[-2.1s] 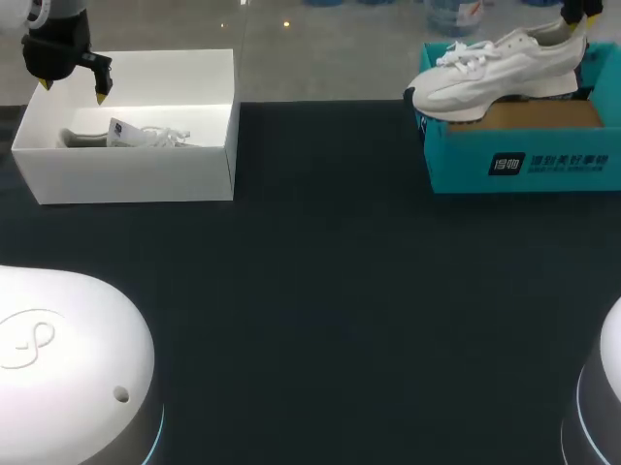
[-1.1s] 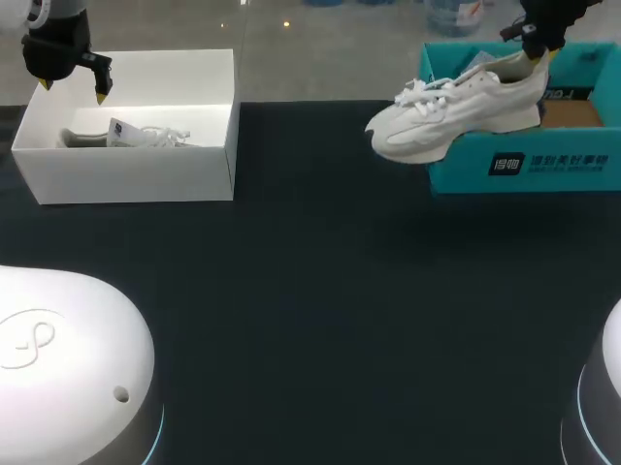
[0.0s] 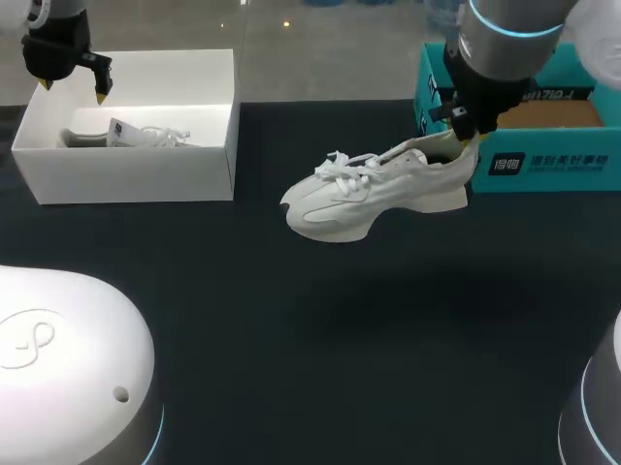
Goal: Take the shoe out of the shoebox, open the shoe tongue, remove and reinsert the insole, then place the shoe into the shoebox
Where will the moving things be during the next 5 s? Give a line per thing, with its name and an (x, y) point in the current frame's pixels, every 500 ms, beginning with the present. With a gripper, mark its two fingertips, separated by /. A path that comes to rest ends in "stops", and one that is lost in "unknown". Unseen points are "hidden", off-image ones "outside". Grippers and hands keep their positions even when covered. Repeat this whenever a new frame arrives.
white sneaker: (379, 188) (379, 186) (378, 185) (366, 201) (349, 226) (342, 250) (338, 282) (333, 304) (331, 311) stops
robot's right gripper: (467, 143)/(472, 141) (467, 142)/(472, 140) (467, 142)/(472, 140) (454, 158)/(459, 156) (442, 179)/(447, 177) (430, 211)/(435, 210) (420, 244)/(425, 243) (412, 268)/(417, 266) (410, 275)/(415, 274) (377, 256)/(416, 242) (389, 269)/(424, 238)

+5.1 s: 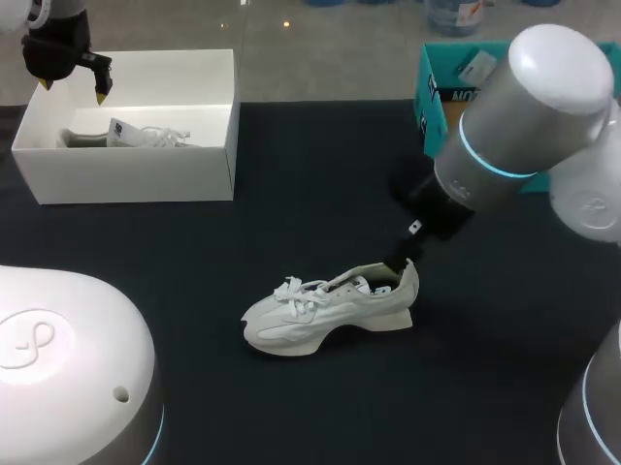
robot's right gripper: (392, 271)/(423, 237) (407, 273)/(419, 238) (449, 284)/(438, 239) (468, 290)/(457, 246) (468, 287)/(456, 241) (485, 306)/(476, 257) (485, 308)/(472, 263) (483, 314)/(470, 272) (461, 312)/(450, 272) (474, 321)/(468, 277) (485, 321)/(483, 275)

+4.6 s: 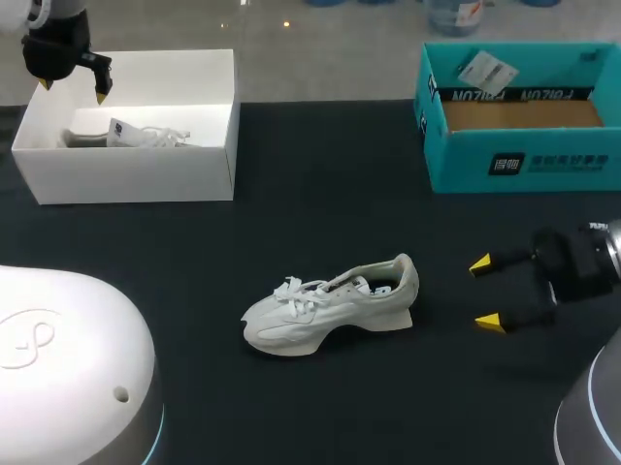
robot's right gripper: (478, 322)/(473, 277) (486, 320)/(484, 274) (485, 320)/(485, 275) (483, 319)/(480, 273) (465, 314)/(461, 269) (444, 308)/(438, 264) (423, 304)/(415, 263) (414, 314)/(406, 273) (412, 322)/(405, 281) (411, 331)/(405, 289) (408, 338)/(404, 295)

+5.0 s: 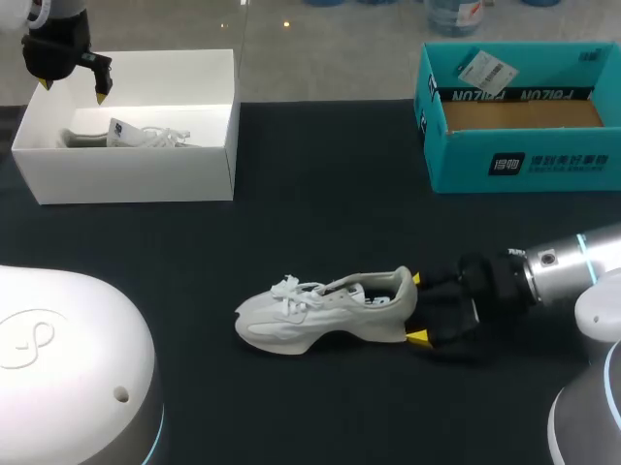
robot's left gripper: (99, 100)/(52, 88) (99, 100)/(52, 88) (99, 100)/(52, 88) (99, 100)/(52, 88) (99, 100)/(52, 88) (99, 100)/(52, 88) (104, 101)/(54, 94) (111, 103)/(57, 99) (113, 103)/(59, 103) (134, 135)/(85, 149) (155, 161)/(116, 184)
robot's right gripper: (408, 338)/(404, 295) (407, 342)/(404, 299) (400, 340)/(398, 297) (396, 338)/(392, 296) stops

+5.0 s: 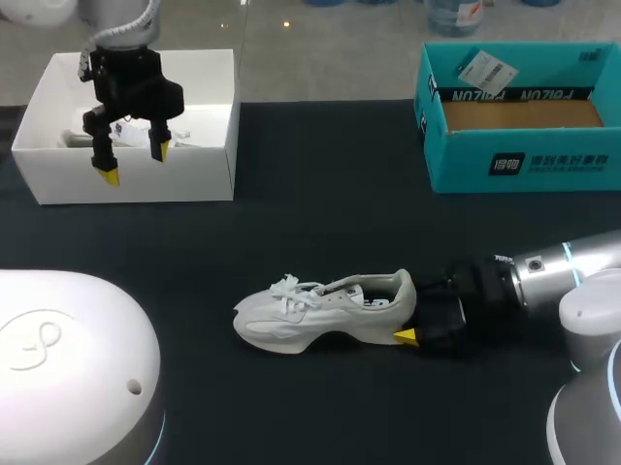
robot's left gripper: (155, 161)/(116, 184) (155, 161)/(116, 184) (161, 167)/(134, 196) (194, 211)/(198, 248) (208, 226)/(228, 262) (206, 227)/(231, 261) (228, 259)/(277, 287) (246, 266)/(305, 275) (264, 272)/(320, 286) (270, 270)/(326, 284) (285, 266)/(341, 275)

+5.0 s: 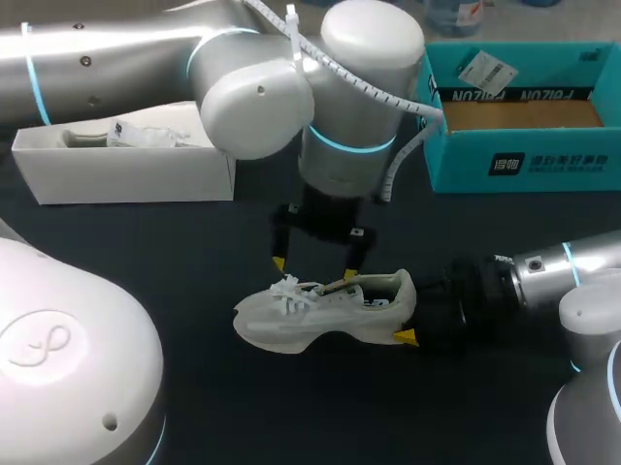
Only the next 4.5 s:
robot's left gripper: (285, 266)/(341, 275) (305, 288)/(357, 296) (308, 290)/(358, 299) (319, 294)/(344, 299) (309, 272)/(310, 272) (303, 278)/(336, 281) (313, 287)/(363, 294) (319, 289)/(367, 300) (326, 293)/(353, 301) (325, 285)/(327, 286)

